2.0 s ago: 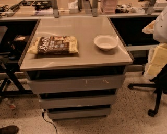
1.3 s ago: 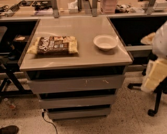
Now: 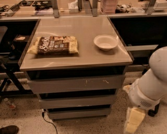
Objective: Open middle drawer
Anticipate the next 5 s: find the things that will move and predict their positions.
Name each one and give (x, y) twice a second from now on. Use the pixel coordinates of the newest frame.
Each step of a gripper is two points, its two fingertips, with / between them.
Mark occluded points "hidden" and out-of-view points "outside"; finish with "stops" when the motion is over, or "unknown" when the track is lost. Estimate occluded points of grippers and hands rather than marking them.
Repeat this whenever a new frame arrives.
robot gripper: (123, 88)/(127, 133) (113, 97)/(116, 133) (109, 100)/(112, 133) (107, 99)/(107, 132) (105, 96)/(103, 127) (104, 96)/(102, 127) (100, 97)/(98, 126) (100, 96)/(97, 123) (102, 94)/(98, 119) (101, 93)/(97, 119) (100, 94)/(96, 120)

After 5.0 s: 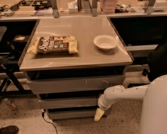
gray middle drawer: (78, 99) (78, 102) (78, 105) (78, 107) (78, 108) (78, 108) (78, 109) (78, 110) (78, 111) (78, 114) (78, 115)
robot gripper: (100, 94)/(96, 120) (103, 99)/(99, 125) (106, 103)/(102, 130) (108, 105)/(103, 133) (106, 104)/(102, 131) (104, 106)/(101, 133) (104, 108)/(102, 133) (108, 112)/(108, 133) (112, 114)/(112, 133) (118, 120)/(119, 133) (118, 120)/(119, 133)

